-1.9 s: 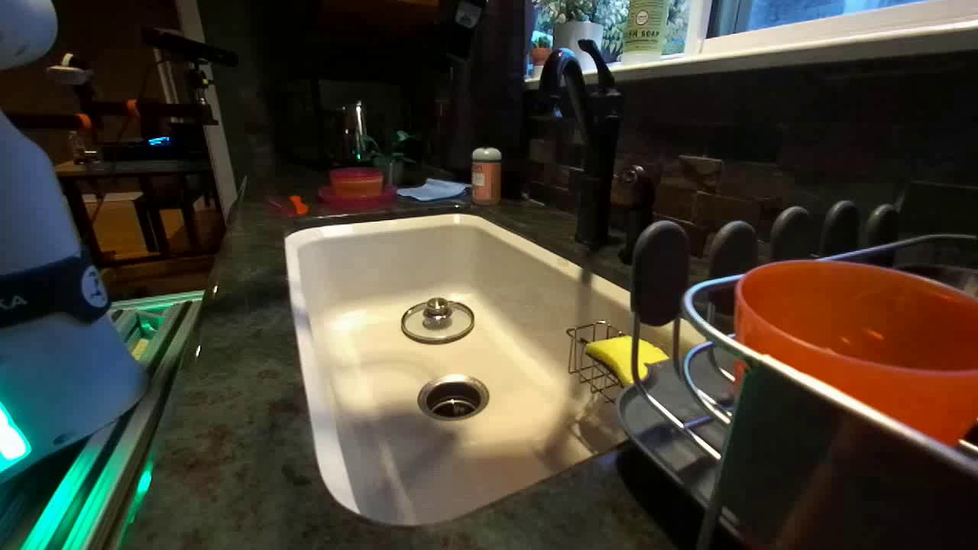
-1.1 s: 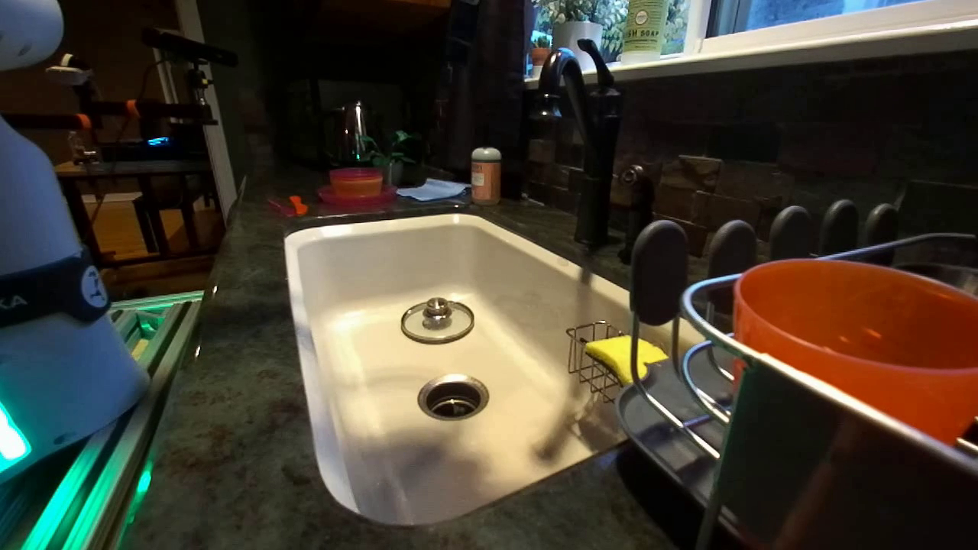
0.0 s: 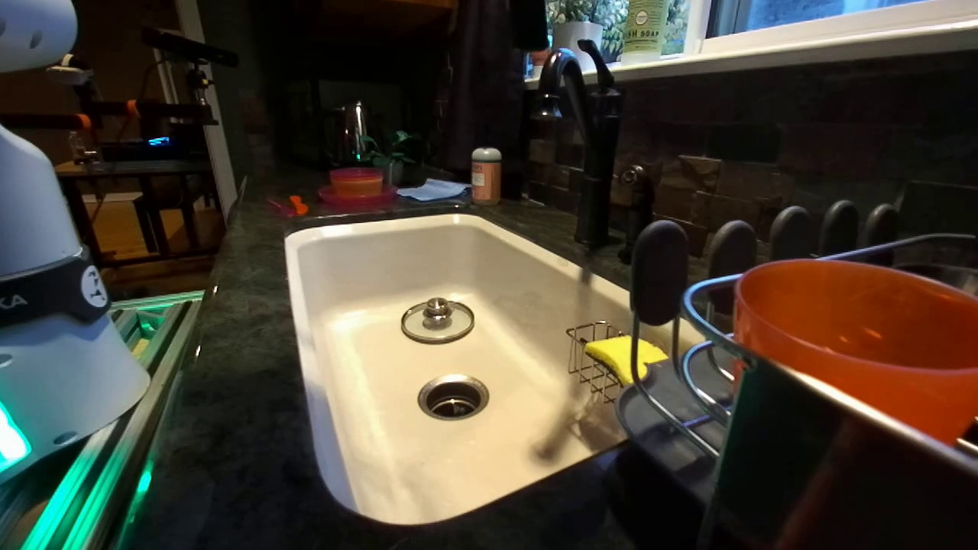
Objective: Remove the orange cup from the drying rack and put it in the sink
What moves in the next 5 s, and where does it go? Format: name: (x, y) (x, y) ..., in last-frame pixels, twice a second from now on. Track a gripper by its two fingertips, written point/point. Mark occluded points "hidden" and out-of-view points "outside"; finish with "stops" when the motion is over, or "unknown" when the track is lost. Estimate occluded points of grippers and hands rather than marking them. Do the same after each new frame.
orange cup: (865, 388) (865, 388) (865, 388) (865, 388) (865, 388) (865, 388) (865, 388) (865, 388) (870, 385) (908, 362) (952, 273)
gripper: outside/(536, 49) (638, 52)/(549, 82) (744, 85)/(595, 108) (934, 105)/(661, 132) outside/(729, 194) outside/(784, 237) outside/(798, 235) (973, 287)/(780, 221) (907, 313)/(836, 276) (899, 293)/(892, 290) outside

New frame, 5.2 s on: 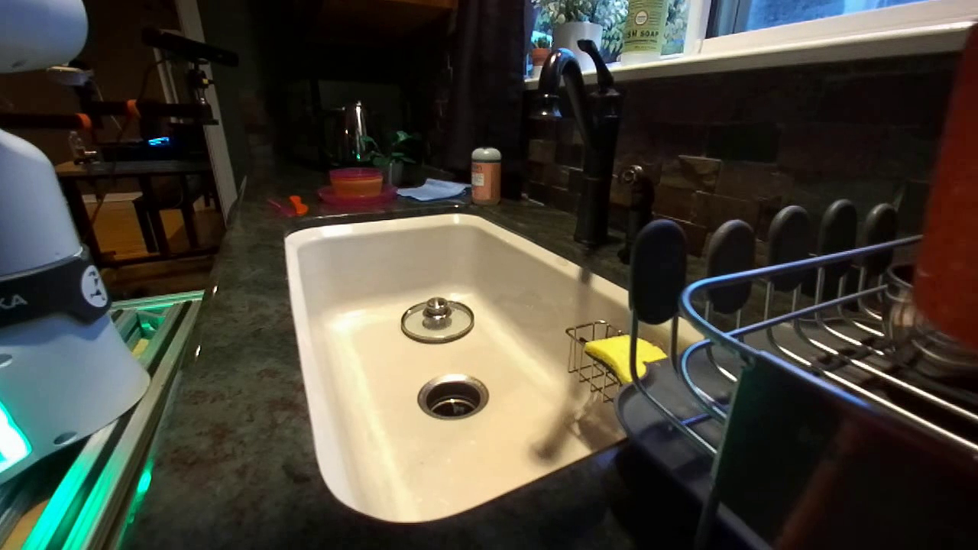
orange cup: (972, 214) (872, 42) (668, 43) (580, 108) (541, 197) (528, 241) (520, 252) (513, 261) (506, 280) (495, 299) (490, 326)
gripper: outside outside (603, 24)/(601, 26) (576, 53)/(574, 54) (524, 162)/(522, 162) (508, 211)/(505, 211) (500, 219)/(498, 219) (492, 232)/(490, 232) (481, 265)/(479, 264) (476, 270)/(474, 270) (464, 302)/(463, 301)

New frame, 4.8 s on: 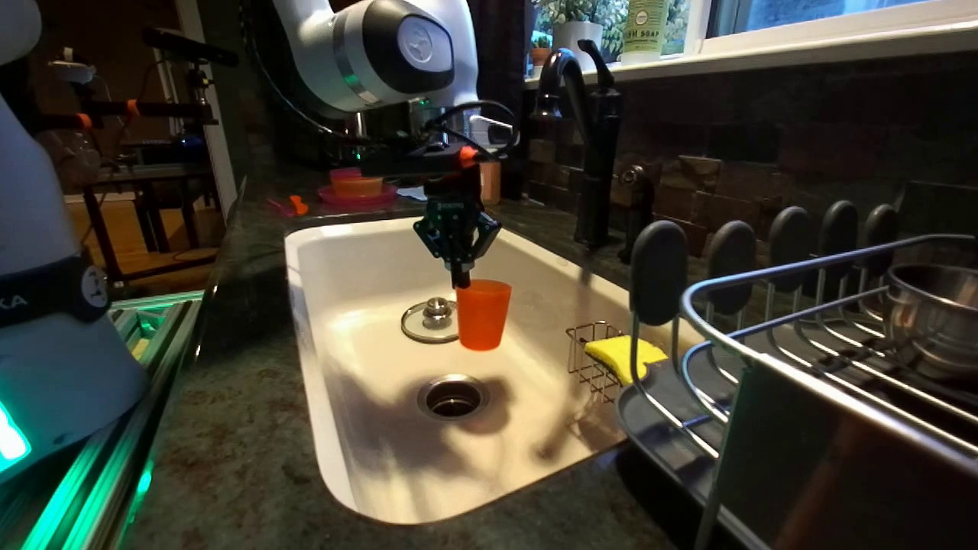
orange cup: (483, 313) (501, 345) (515, 357) (512, 375) (511, 387) (511, 392) (512, 399) stops
gripper: (464, 287)/(462, 287) (484, 319)/(482, 319) (496, 333)/(494, 333) (493, 347)/(491, 347) (491, 358)/(489, 358) (494, 363)/(492, 362) (496, 367)/(494, 366) (497, 374)/(491, 371) (501, 383)/(474, 364) (503, 361)/(465, 337) (465, 342)/(435, 317)

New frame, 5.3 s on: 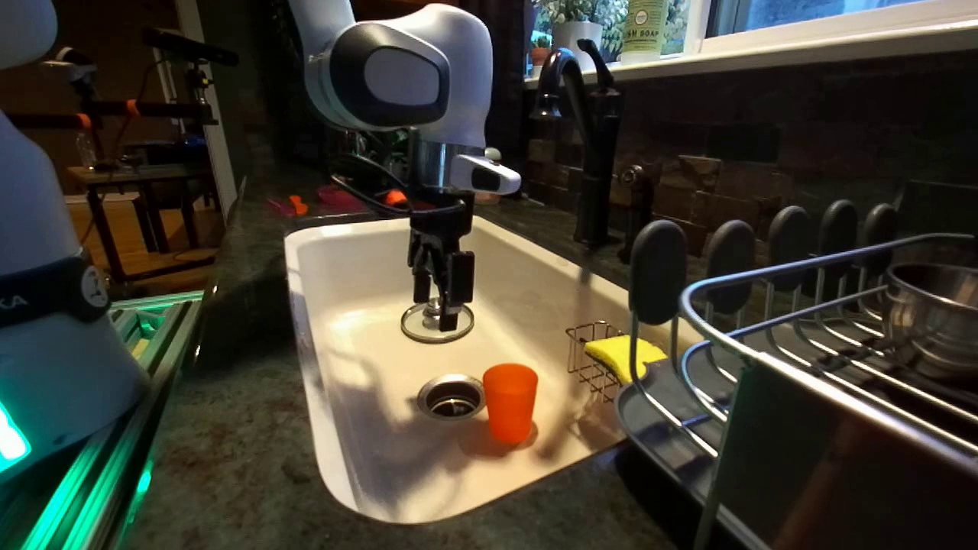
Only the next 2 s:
gripper: (448, 329)/(423, 303) (432, 276)/(407, 259) (408, 211)/(384, 206) (428, 142)/(396, 161) (494, 85)/(450, 121)

